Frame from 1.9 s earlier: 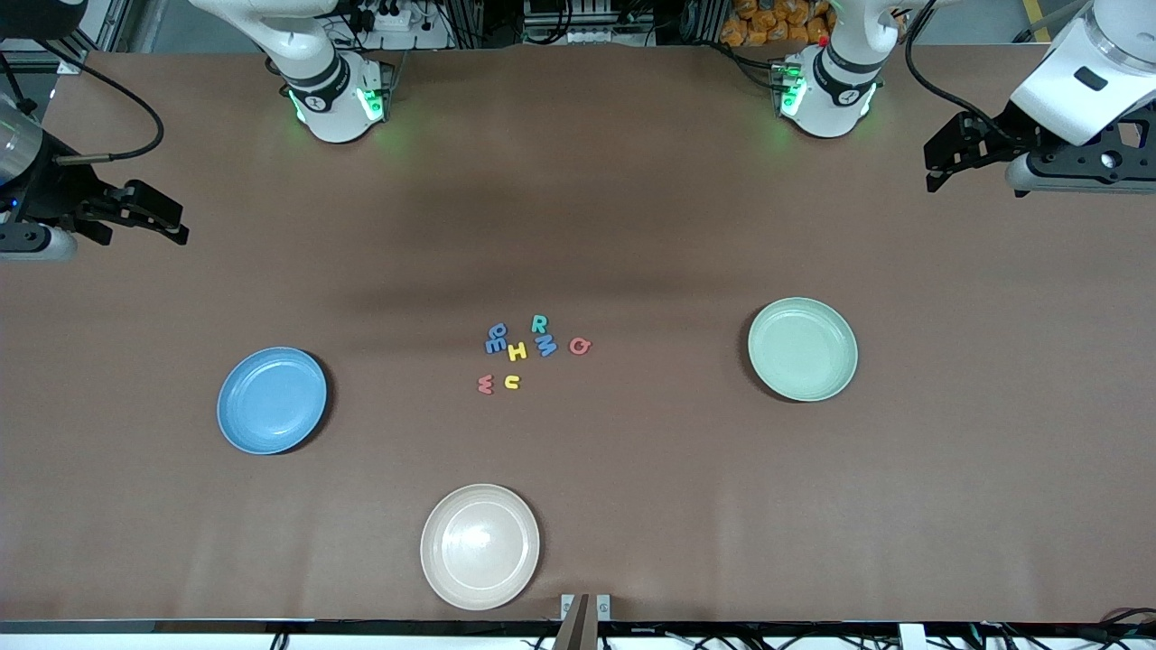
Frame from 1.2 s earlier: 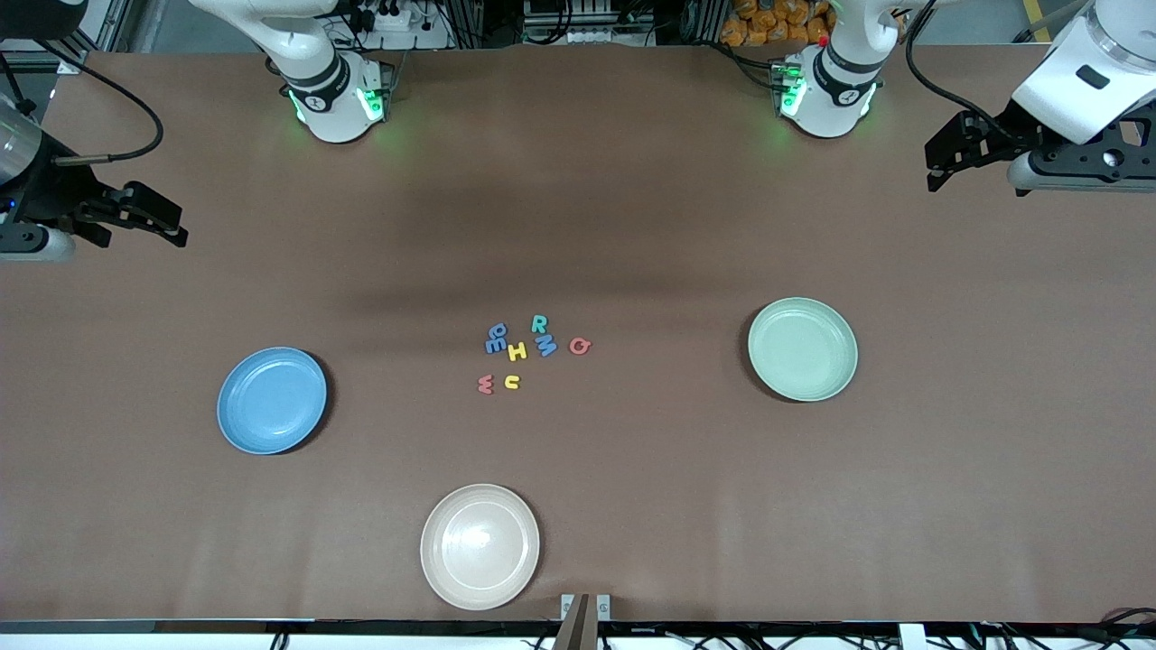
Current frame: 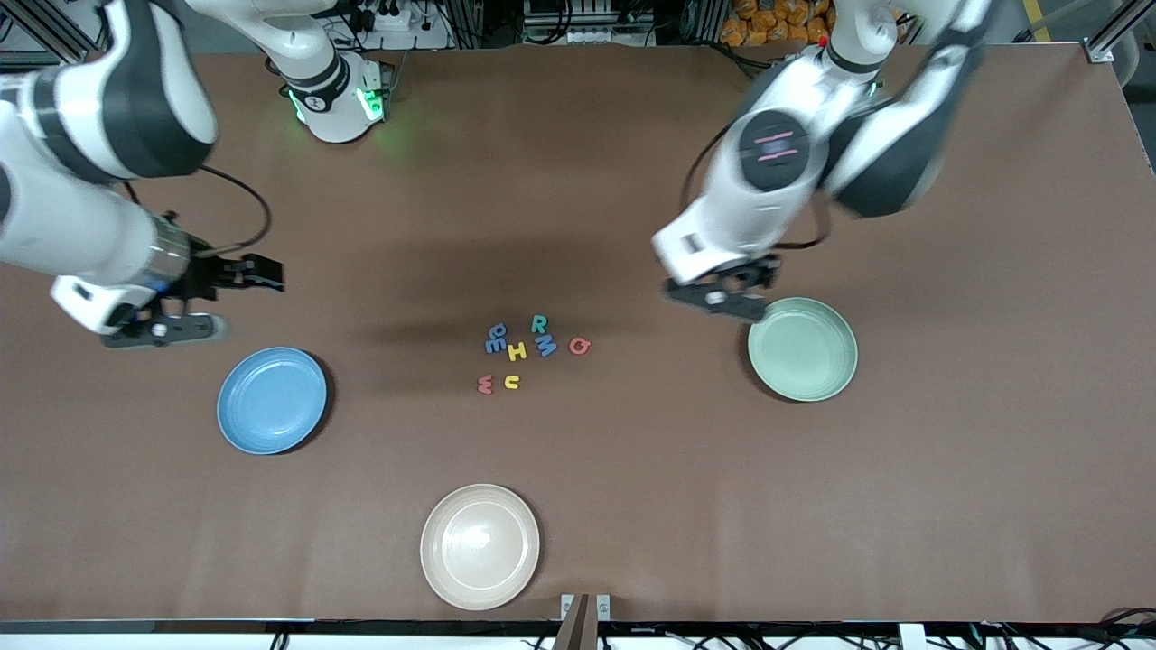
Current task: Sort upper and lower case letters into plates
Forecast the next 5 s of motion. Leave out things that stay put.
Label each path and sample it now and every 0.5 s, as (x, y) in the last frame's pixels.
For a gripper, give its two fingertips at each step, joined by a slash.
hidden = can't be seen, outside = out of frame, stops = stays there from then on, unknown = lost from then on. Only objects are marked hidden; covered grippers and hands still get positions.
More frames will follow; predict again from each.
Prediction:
robot's left gripper: (675, 272)/(734, 287) (599, 316)/(649, 331) (571, 322)/(614, 342) (565, 322)/(605, 343) (568, 327)/(605, 346) (569, 335)/(599, 350) (565, 343)/(590, 356) (569, 346)/(584, 354) (616, 356)/(632, 363) (728, 369)/(745, 379) (781, 363)/(799, 374)
robot's right gripper: (221, 293)/(281, 285) (256, 319)/(313, 312) (283, 357)/(335, 358) (298, 378)/(346, 383) (282, 391)/(328, 401) (281, 398)/(328, 407) (341, 410)/(385, 421) (397, 402)/(442, 408) (434, 384)/(479, 389) (452, 375)/(498, 376) (450, 376)/(496, 376)

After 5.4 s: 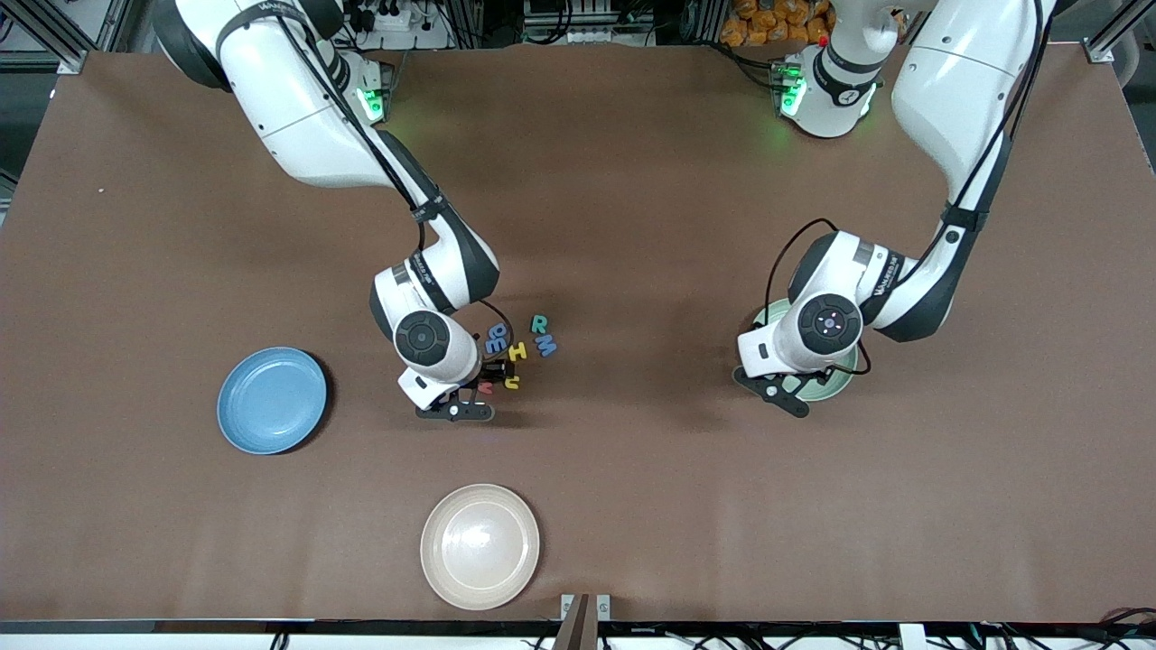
red lowercase w: (484, 385) (480, 388) (460, 404) (396, 408) (325, 410) (276, 412) (275, 412) (275, 412) (275, 412) (275, 412) hidden
robot's left gripper: (759, 348)/(803, 372) (715, 337)/(762, 353) (680, 331)/(727, 342) (591, 312)/(636, 306) (555, 323)/(591, 298) (534, 344)/(567, 320) (533, 353)/(560, 332) (534, 358)/(561, 338) (532, 358)/(553, 342) (533, 357)/(547, 346) (541, 354)/(555, 343)
robot's right gripper: (454, 374)/(499, 375) (472, 380)/(485, 380) (456, 393)/(469, 394) (367, 404)/(381, 405) (262, 402)/(276, 402) (245, 392)/(281, 392) (241, 388)/(288, 388) (257, 387)/(300, 389) (267, 387)/(308, 391) (287, 391)/(330, 396) (340, 388)/(383, 396)

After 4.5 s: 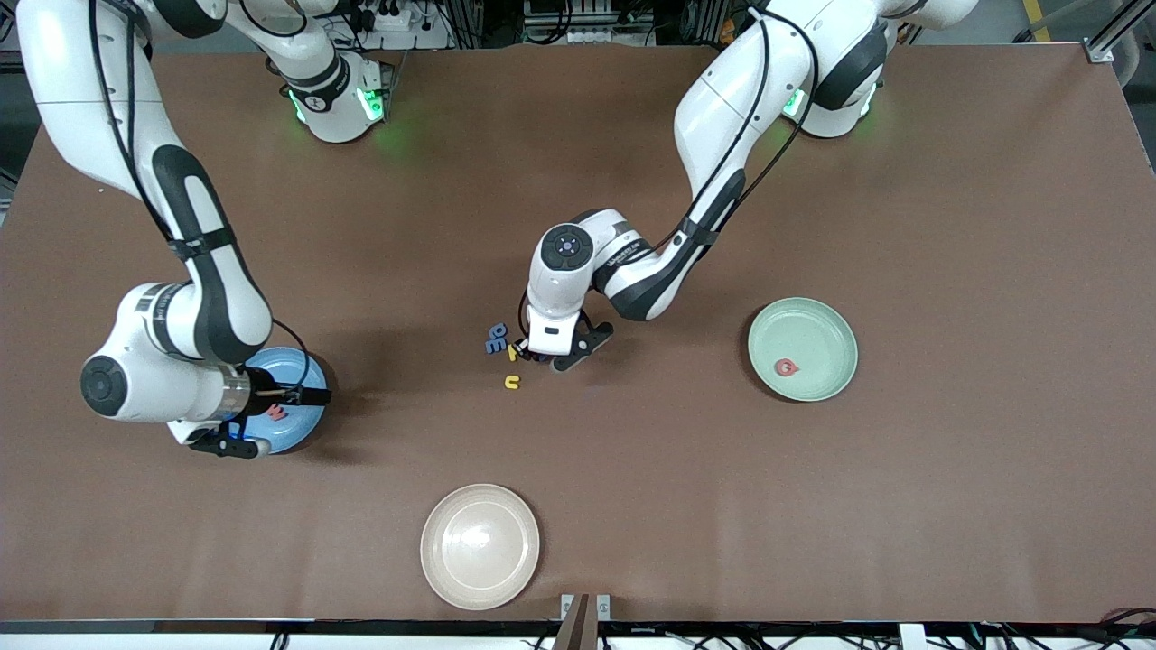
robot's left gripper: (533, 357)/(547, 346) (540, 354)/(554, 343) (550, 353)/(564, 342) (584, 353)/(600, 342) (637, 351)/(655, 342) (731, 349)/(751, 345) (791, 352)/(810, 351) (784, 344)/(827, 341) (722, 340)/(771, 333) (682, 337)/(730, 327) (646, 336)/(693, 322)
robot's right gripper: (285, 391)/(328, 396) (337, 388)/(380, 397) (396, 369)/(439, 375) (473, 322)/(518, 323) (470, 327)/(516, 322) (480, 326)/(525, 320) (473, 333)/(518, 323) (475, 335)/(520, 325) (477, 337)/(521, 327) (483, 338)/(515, 330) (490, 337)/(507, 333)

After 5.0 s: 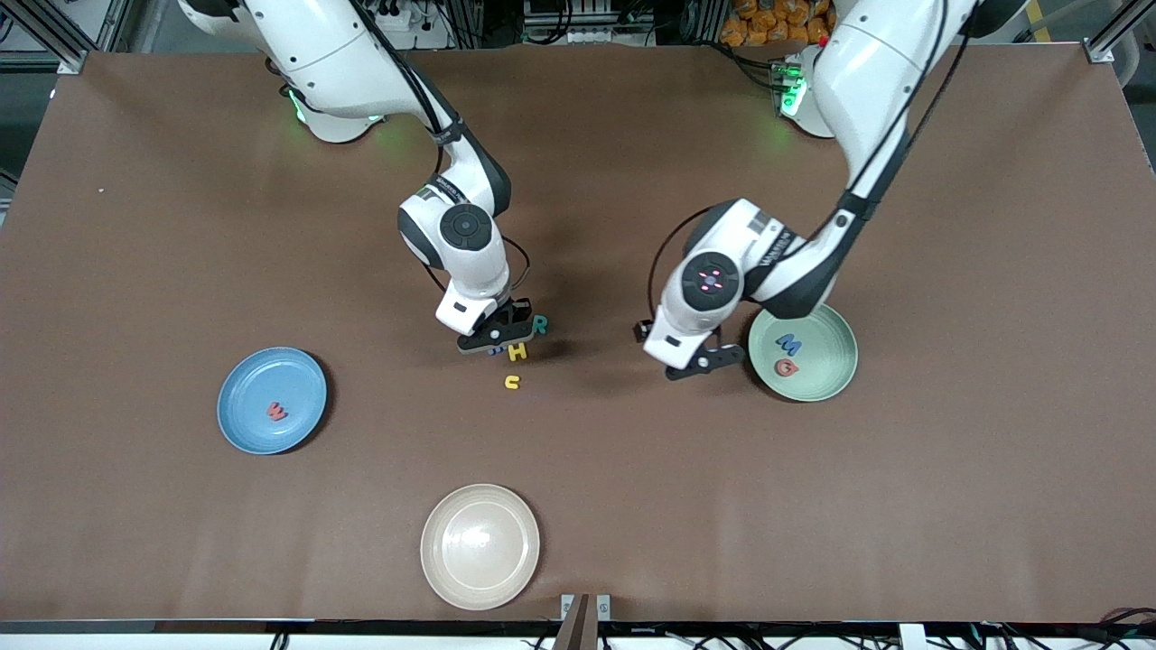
robot's left gripper: (653, 336)/(699, 323) (595, 324)/(641, 310) (551, 305)/(599, 299) (522, 299)/(567, 311) (516, 312)/(559, 326) (527, 320)/(558, 330) (531, 323)/(554, 329) (541, 330)/(555, 333) (623, 355)/(637, 357) (737, 356)/(753, 360) (766, 348)/(781, 352)
robot's right gripper: (490, 337)/(507, 333) (472, 350)/(490, 347) (415, 378)/(434, 377) (318, 408)/(337, 409) (240, 422)/(260, 422) (241, 415)/(276, 414) (254, 412)/(305, 409) (293, 399)/(342, 396) (361, 381)/(410, 378) (439, 359)/(485, 347) (468, 346)/(511, 329)

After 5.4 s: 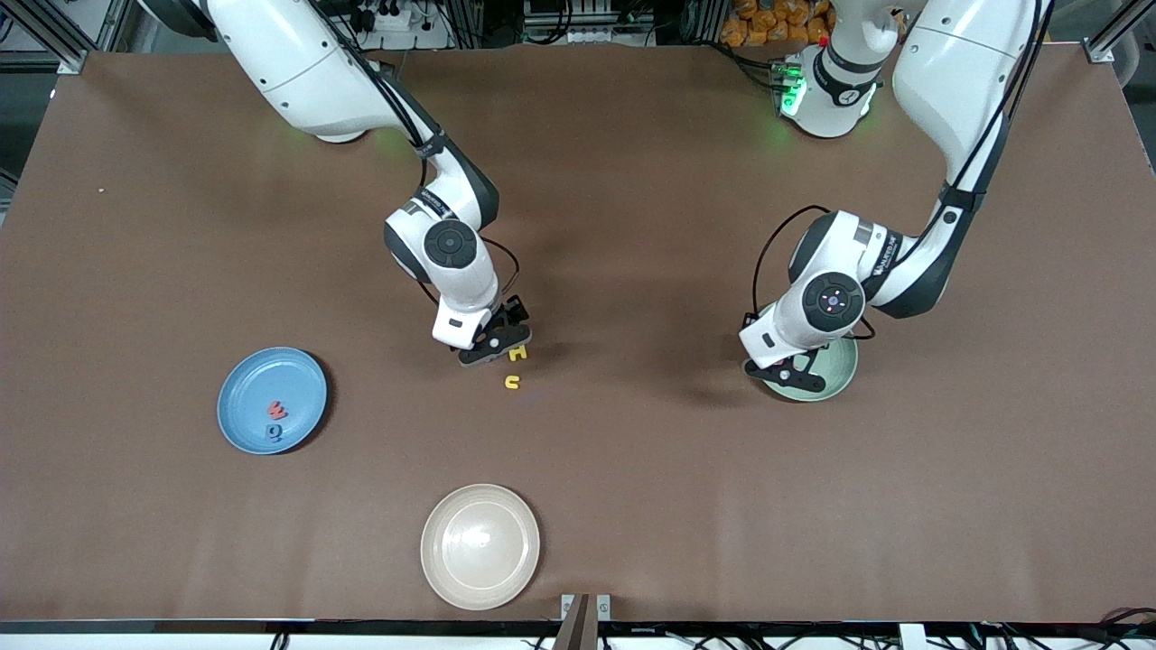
robot's left gripper: (759, 336)/(790, 343) (735, 331)/(783, 341) (712, 333)/(761, 339) (673, 329)/(723, 331) (631, 324)/(681, 323) (603, 325)/(652, 323) (554, 313)/(603, 321) (516, 323)/(561, 338) (493, 321)/(533, 345) (500, 339)/(537, 365) (502, 343)/(530, 363)
robot's right gripper: (470, 348)/(512, 329) (472, 349)/(514, 331) (470, 355)/(512, 336) (470, 358)/(510, 339) (483, 359)/(501, 351) (470, 369)/(488, 361) (388, 394)/(409, 390) (282, 406)/(304, 407) (205, 394)/(226, 397) (225, 391)/(246, 394) (228, 390)/(275, 394)

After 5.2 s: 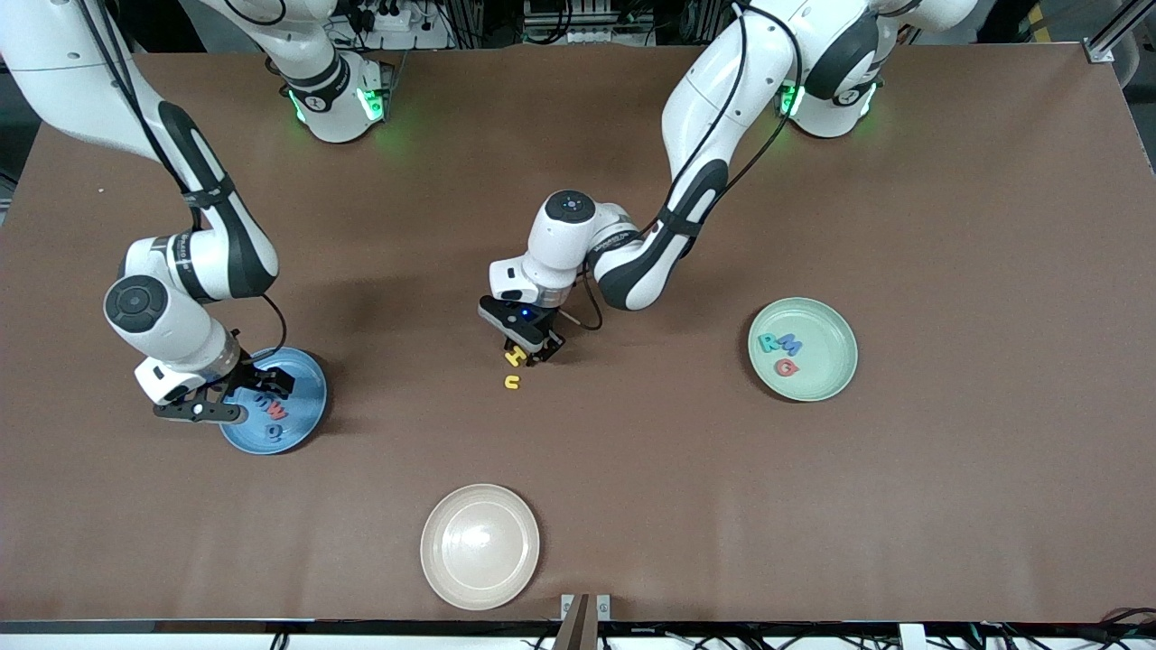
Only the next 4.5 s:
robot's left gripper: (506, 348)/(528, 363) (510, 352)/(523, 362) (507, 354)/(520, 364) (515, 362)/(529, 371) (585, 369)/(600, 377) (700, 353)/(715, 362) (803, 342)/(818, 352) (804, 337)/(835, 356) (789, 338)/(834, 362) (767, 339)/(813, 361)
robot's right gripper: (233, 392)/(283, 395) (258, 401)/(309, 400) (315, 398)/(363, 399) (377, 390)/(422, 396) (419, 373)/(464, 382) (459, 364)/(504, 376) (480, 370)/(526, 379) (490, 373)/(535, 383) (491, 373)/(536, 384) (504, 381)/(523, 386)

